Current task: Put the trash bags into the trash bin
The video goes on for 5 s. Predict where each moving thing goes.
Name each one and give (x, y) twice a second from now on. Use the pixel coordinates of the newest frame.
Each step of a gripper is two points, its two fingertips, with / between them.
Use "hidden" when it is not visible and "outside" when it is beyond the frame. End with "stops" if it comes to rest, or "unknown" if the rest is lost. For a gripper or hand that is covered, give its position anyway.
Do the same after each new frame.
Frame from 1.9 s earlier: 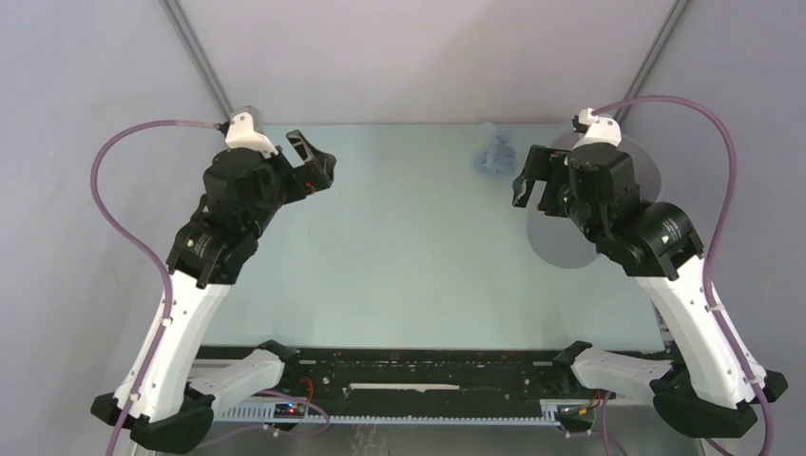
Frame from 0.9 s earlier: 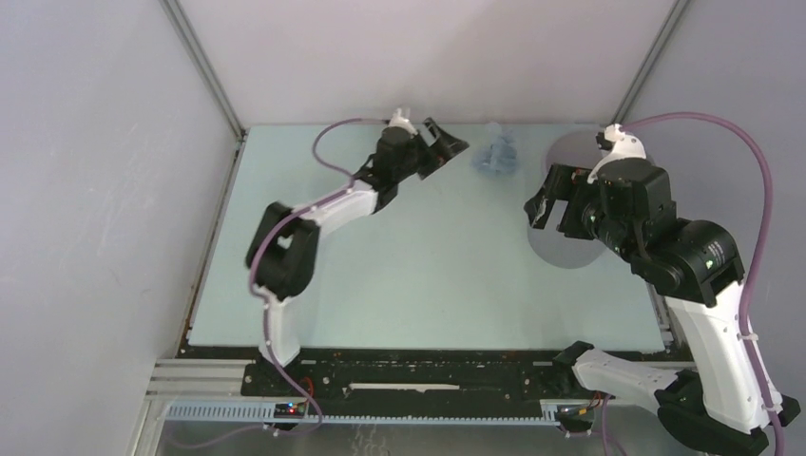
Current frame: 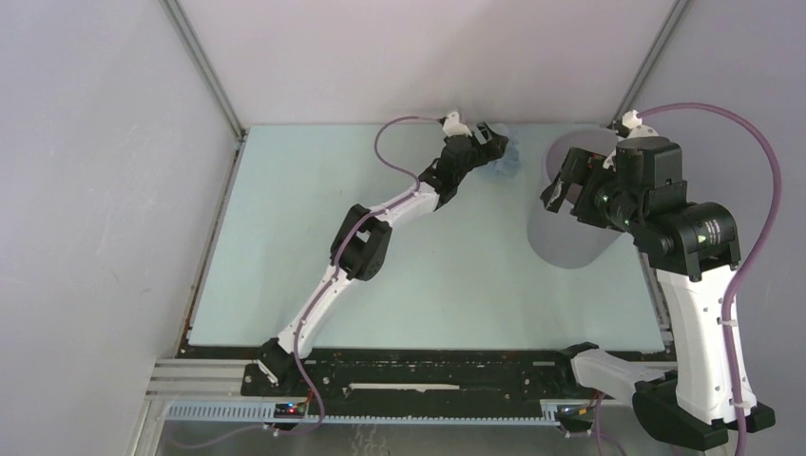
light blue plastic bag: (499, 154) (502, 155) (455, 165) (401, 213) (409, 267) (436, 295) (452, 301) (451, 301) (418, 277) (408, 256) (408, 251)
robot's left gripper: (483, 147)/(506, 139) (496, 151)/(496, 151) (444, 146)/(444, 146) (386, 198)/(386, 198) (390, 234)/(413, 244) (336, 229)/(367, 231) (387, 257)/(414, 252) (416, 247)/(436, 244) (373, 233)/(373, 233) (352, 219)/(352, 219) (350, 216)/(350, 216)
robot's right gripper: (547, 194)/(590, 206) (554, 198)/(598, 208) (532, 215)/(574, 220) (491, 220)/(528, 221) (457, 212)/(492, 214) (417, 258)/(448, 252) (462, 259)/(497, 251) (476, 264)/(509, 257) (463, 277)/(492, 274) (445, 245)/(472, 256) (444, 232)/(472, 251)

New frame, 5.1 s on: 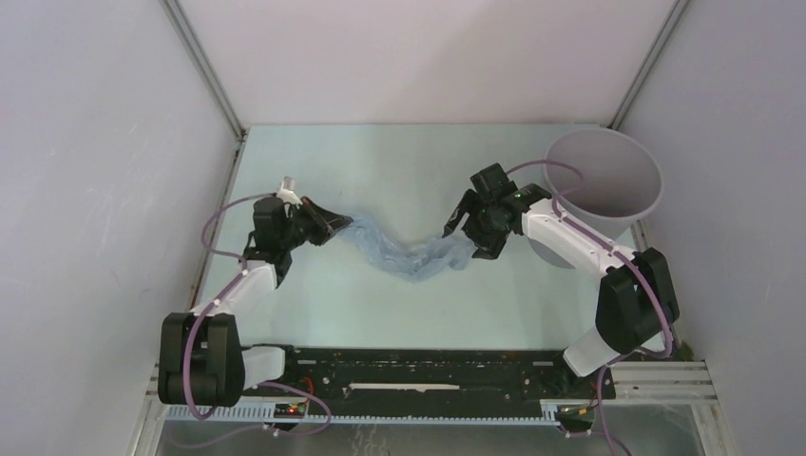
light blue plastic bag: (408, 251) (400, 242) (408, 230) (414, 248) (427, 227) (428, 215) (423, 215) (412, 216) (389, 205) (375, 187) (374, 220)
robot's left gripper: (350, 219)/(350, 219) (337, 218)/(337, 218) (322, 245)/(338, 229) (367, 200)/(385, 187) (404, 167)/(414, 152) (376, 164)/(399, 154) (365, 179)/(396, 179) (347, 186)/(348, 186) (327, 141)/(327, 141) (345, 122)/(345, 122) (353, 126)/(353, 126)
robot's right gripper: (447, 235)/(474, 254) (463, 233)/(463, 233) (460, 191)/(460, 191) (438, 213)/(438, 213) (441, 175)/(441, 175) (441, 161)/(441, 161) (437, 172)/(437, 172) (440, 174)/(440, 174) (442, 149)/(442, 149) (432, 173)/(445, 178) (438, 190)/(455, 198)

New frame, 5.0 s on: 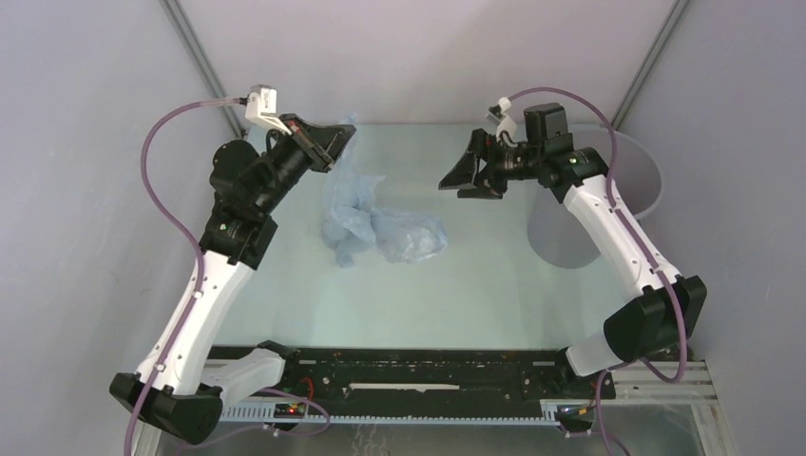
light blue plastic bag: (373, 220) (387, 214) (396, 215) (397, 211) (396, 211) (394, 213) (393, 215) (394, 218) (425, 236) (440, 248) (441, 254)
robot's left gripper: (353, 126)/(353, 126) (358, 125)/(358, 125) (363, 126)/(363, 126) (361, 125)/(361, 125) (353, 129)/(353, 129) (349, 131)/(349, 131) (349, 131)/(349, 131) (316, 181)/(344, 165) (310, 198)/(338, 181) (346, 256)/(372, 234) (359, 247)/(377, 233)
robot's right gripper: (440, 186)/(457, 194) (434, 201)/(453, 210) (445, 205)/(469, 218) (451, 214)/(472, 227) (448, 196)/(465, 209) (441, 212)/(461, 225) (447, 224)/(460, 232) (444, 214)/(444, 214) (450, 203)/(450, 203) (451, 207)/(451, 207) (451, 220)/(451, 220)

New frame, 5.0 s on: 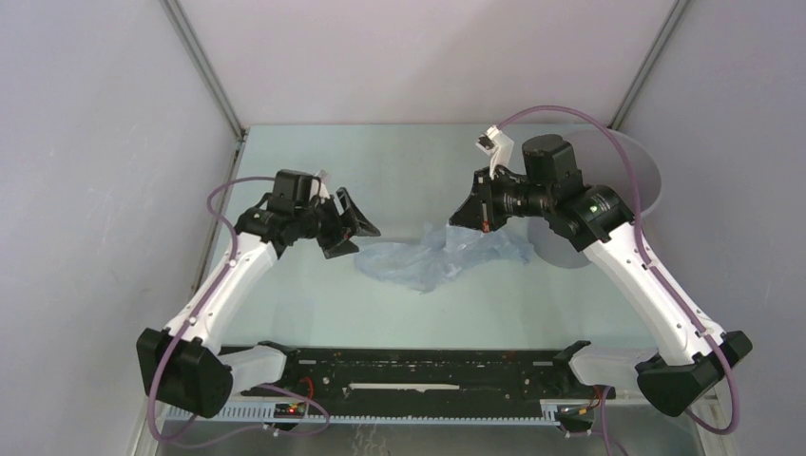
light blue plastic bag: (441, 254) (441, 254) (445, 253) (428, 236) (410, 228) (401, 236) (393, 245) (385, 254) stops
robot's left gripper: (359, 248)/(378, 233) (361, 265)/(385, 249) (376, 253)/(385, 246) (366, 232)/(366, 232) (337, 211)/(337, 211) (339, 251)/(339, 251) (351, 70)/(351, 70) (331, 267)/(331, 267) (301, 85)/(301, 85) (334, 249)/(334, 249) (319, 117)/(319, 117)
robot's right gripper: (451, 220)/(451, 220) (451, 219)/(451, 219) (449, 218)/(449, 218) (463, 215)/(463, 215) (471, 212)/(471, 212) (455, 242)/(455, 242) (436, 65)/(436, 65) (431, 240)/(431, 240) (432, 59)/(432, 59) (436, 231)/(436, 231) (459, 109)/(459, 109)

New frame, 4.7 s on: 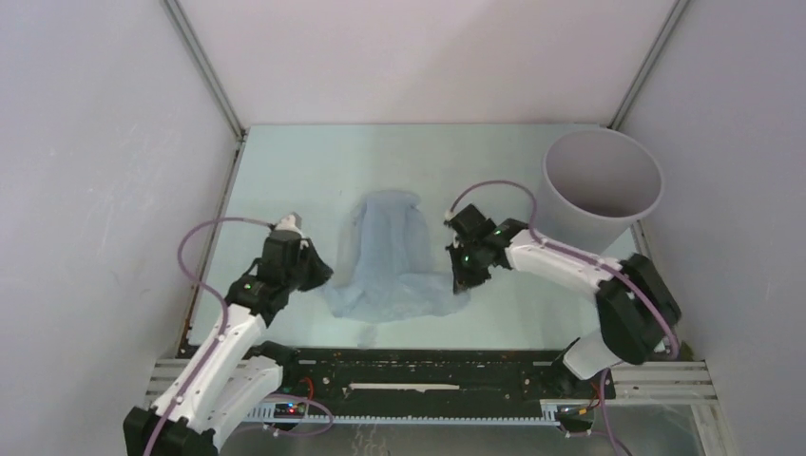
light blue plastic bag: (390, 265) (389, 246) (387, 227) (394, 206) (395, 226) (384, 231) (362, 231) (349, 231) (346, 231) (342, 231) (338, 233)
grey trash bin: (593, 196) (593, 196) (593, 196) (593, 196) (593, 196) (593, 196) (593, 196) (593, 201) (591, 208) (573, 212) (508, 210)
robot's left gripper: (330, 270)/(330, 270) (274, 104)/(274, 104) (326, 257)/(326, 257) (304, 145)/(304, 145) (317, 202)/(317, 202) (318, 181)/(318, 181) (293, 170)/(293, 170) (298, 171)/(298, 171) (298, 170)/(298, 170) (298, 168)/(298, 168) (287, 171)/(287, 171)
robot's right gripper: (457, 288)/(457, 288) (461, 120)/(461, 120) (462, 263)/(462, 263) (478, 158)/(478, 158) (465, 213)/(465, 213) (454, 211)/(460, 211) (482, 190)/(515, 191) (544, 170)/(585, 175) (540, 197)/(564, 196) (515, 203)/(517, 202) (451, 217)/(453, 216)

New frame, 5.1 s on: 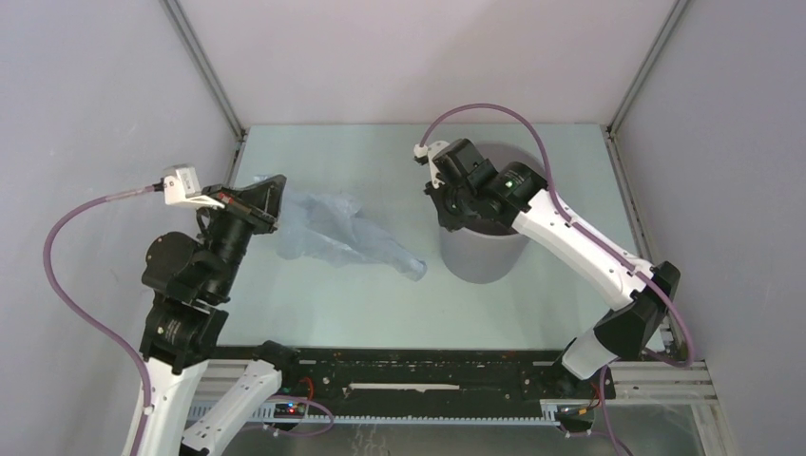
light blue plastic bag: (336, 233) (331, 238) (331, 243) (327, 242) (321, 243) (326, 237) (344, 228) (372, 202) (433, 127) (484, 119) (485, 149)
robot's left gripper: (284, 173)/(284, 173) (279, 178)/(279, 178) (279, 181)/(279, 181) (276, 183)/(276, 183) (270, 181)/(270, 181) (210, 155)/(235, 141) (204, 157)/(222, 126) (195, 194)/(210, 162) (200, 190)/(216, 158) (213, 179)/(230, 148) (295, 143)/(316, 124)
robot's right gripper: (443, 221)/(444, 220) (427, 211)/(451, 199) (400, 282)/(421, 252) (383, 294)/(401, 259) (379, 262)/(379, 262) (401, 199)/(401, 199) (396, 212)/(396, 212) (413, 160)/(413, 160) (513, 44)/(513, 44) (542, 64)/(542, 64) (513, 155)/(513, 155)

